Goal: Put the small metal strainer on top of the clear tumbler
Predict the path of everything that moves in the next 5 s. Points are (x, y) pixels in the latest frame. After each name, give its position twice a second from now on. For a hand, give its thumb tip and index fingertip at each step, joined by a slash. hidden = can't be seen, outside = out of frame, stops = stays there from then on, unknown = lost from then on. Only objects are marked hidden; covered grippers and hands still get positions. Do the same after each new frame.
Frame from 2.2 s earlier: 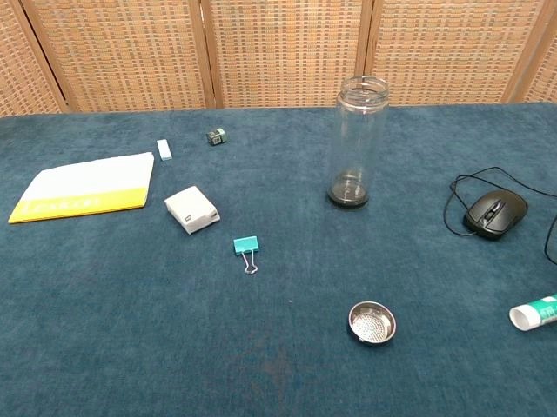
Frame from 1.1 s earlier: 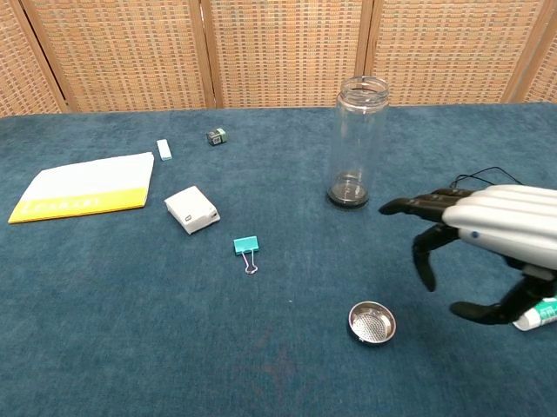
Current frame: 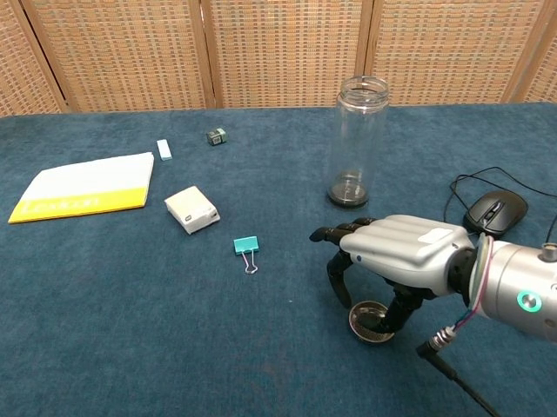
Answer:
small metal strainer: (372, 322) (372, 322) (371, 322) (367, 309) (371, 222) (388, 70) (382, 42) (373, 67) (371, 78) (369, 82) (366, 85)
five-fingered robot hand: (359, 320)/(349, 307) (366, 324)/(357, 313) (369, 319)/(367, 313) (367, 302)/(364, 297) (371, 209)/(368, 204) (387, 48)/(387, 44) (380, 23)/(381, 20) (372, 51)/(373, 48) (370, 64)/(371, 61) (369, 70)/(370, 66) (366, 74)/(367, 69)

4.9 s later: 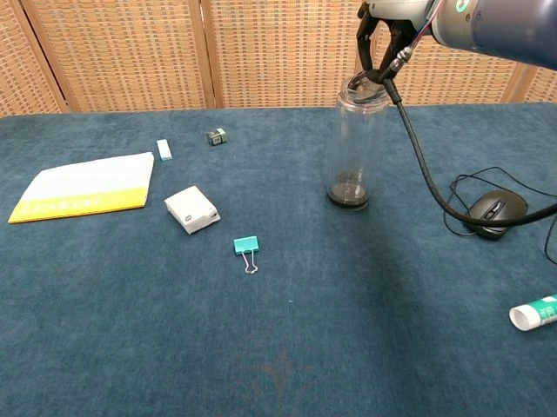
five-fingered robot hand: (367, 75)/(368, 70) (362, 73)/(363, 68) (365, 79)/(339, 17) (373, 65)/(342, 19) (420, 54)/(380, 34) (432, 61)/(391, 54) (403, 78)/(368, 74) (397, 83)/(367, 82) (395, 83)/(367, 86) (399, 60)/(364, 49) outside

